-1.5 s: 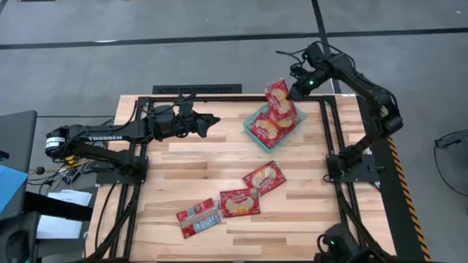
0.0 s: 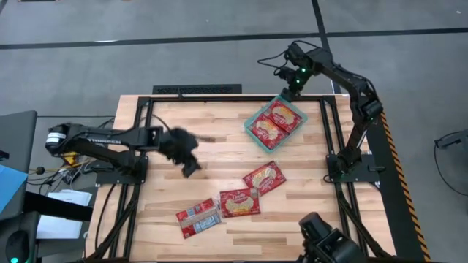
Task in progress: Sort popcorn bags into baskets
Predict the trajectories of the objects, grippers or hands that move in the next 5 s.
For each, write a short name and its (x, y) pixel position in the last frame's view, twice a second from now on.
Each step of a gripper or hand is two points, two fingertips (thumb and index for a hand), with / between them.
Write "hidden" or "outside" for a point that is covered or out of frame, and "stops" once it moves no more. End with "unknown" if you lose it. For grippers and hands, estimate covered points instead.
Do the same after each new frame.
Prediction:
red popcorn bag with blue label: (199, 218) (199, 218) (199, 218) (200, 213) (202, 206) (206, 192) (213, 150) (209, 120) (212, 118) (215, 118) (235, 111)
red popcorn bag: (239, 202) (239, 202) (239, 202) (241, 200) (244, 197) (246, 194) stops
robot's left gripper: (199, 159)/(203, 167) (191, 184)/(196, 194) (196, 196)/(200, 206) (197, 210)/(199, 219) (200, 211)/(200, 212) (208, 182)/(208, 182) (207, 141)/(207, 141) (196, 111)/(196, 111) (199, 108)/(199, 108) (204, 108)/(204, 108) (209, 118)/(210, 119)
robot's right gripper: (283, 100)/(288, 94) (275, 101)/(279, 94) (272, 104)/(276, 97) (271, 109)/(274, 102) (269, 114)/(271, 108) (267, 108)/(268, 103) (249, 117)/(249, 110) (229, 123)/(229, 116) (218, 121)/(218, 114) (217, 117)/(217, 116) (236, 107)/(236, 107)

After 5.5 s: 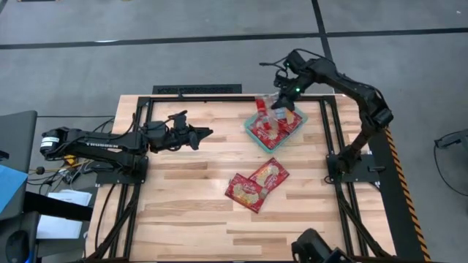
red popcorn bag with blue label: (271, 112) (273, 127) (268, 129) stops
red popcorn bag: (246, 193) (246, 193) (246, 193) (247, 194) (248, 195) (249, 196) (247, 195) (238, 182) (239, 179) (239, 176) (246, 160)
robot's left gripper: (210, 127)/(212, 129) (210, 128)/(212, 130) (208, 128)/(212, 130) (212, 139)/(215, 144) (225, 173)/(228, 179) (232, 182)/(236, 185) (233, 180)/(233, 180) (232, 167)/(232, 167) (232, 164)/(232, 164) (232, 160)/(232, 160) (232, 157)/(232, 157)
robot's right gripper: (270, 109)/(270, 108) (271, 124)/(271, 124) (267, 126)/(267, 121) (264, 117)/(264, 110) (270, 111)/(271, 103) (277, 117)/(278, 108) (288, 135)/(289, 124) (263, 157)/(265, 147) (247, 164)/(248, 155) (241, 170)/(241, 162) (239, 172)/(239, 171)

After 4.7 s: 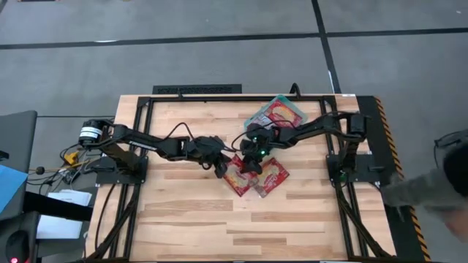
red popcorn bag: (239, 175) (251, 150) (263, 125) (274, 115) (282, 114) stops
robot's left gripper: (232, 159)/(232, 159) (232, 157)/(233, 158) (226, 150)/(228, 155) (223, 151)/(226, 155) (223, 149)/(226, 153) (223, 148)/(226, 153) (241, 157)/(244, 162) (259, 170)/(263, 177) (256, 179)/(257, 181) (254, 176)/(254, 176) (251, 178)/(251, 178)
robot's right gripper: (240, 173)/(239, 167) (242, 168)/(242, 167) (262, 129)/(262, 129) (284, 106)/(284, 106) (287, 113)/(288, 112) (289, 110)/(292, 104) (288, 93)/(292, 86) (291, 93)/(295, 86) (289, 107)/(293, 99) (297, 132)/(304, 126) (289, 165)/(296, 163)

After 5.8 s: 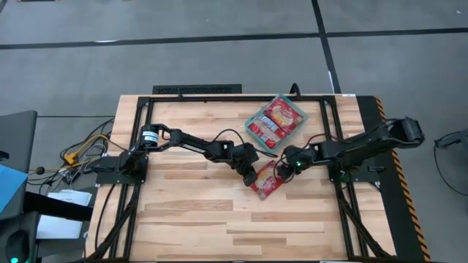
red popcorn bag: (268, 180) (268, 180) (266, 180) (265, 149) (268, 130) (267, 128) stops
robot's left gripper: (251, 178)/(251, 178) (253, 176)/(253, 176) (249, 176)/(249, 176) (239, 150)/(239, 150) (233, 139)/(233, 139) (233, 139)/(233, 139) stops
robot's right gripper: (277, 174)/(284, 171) (276, 177)/(278, 176) (276, 178)/(276, 177) (273, 153)/(274, 153) (279, 133)/(279, 134) (278, 131)/(280, 132) (275, 132)/(282, 134) (285, 133)/(292, 132) (289, 138)/(291, 137) (275, 144)/(276, 143) (285, 131)/(287, 130)

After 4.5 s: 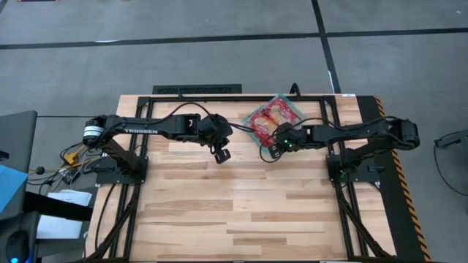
robot's left gripper: (229, 140)/(229, 140) (229, 140)/(229, 140) (230, 140)/(230, 140) (231, 139)/(231, 139) (228, 140)/(228, 140) (227, 141)/(227, 141) (225, 132)/(225, 132) (202, 137)/(202, 137) (199, 147)/(199, 147) (196, 155)/(196, 155) (185, 149)/(185, 149)
robot's right gripper: (275, 144)/(276, 143) (285, 131)/(287, 130) (281, 134)/(283, 133) (269, 133)/(271, 131) (252, 131)/(253, 131) (251, 128)/(252, 128) (259, 114)/(260, 112) (292, 123)/(292, 122) (299, 136)/(299, 135) (295, 139)/(295, 137) (295, 139)/(295, 138)

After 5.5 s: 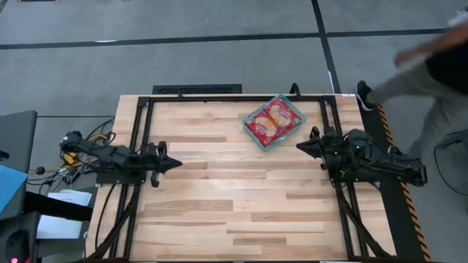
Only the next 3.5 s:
human hand on the left: outside outside outside outside (0, 257)/(7, 248) (0, 251)/(9, 238) stops

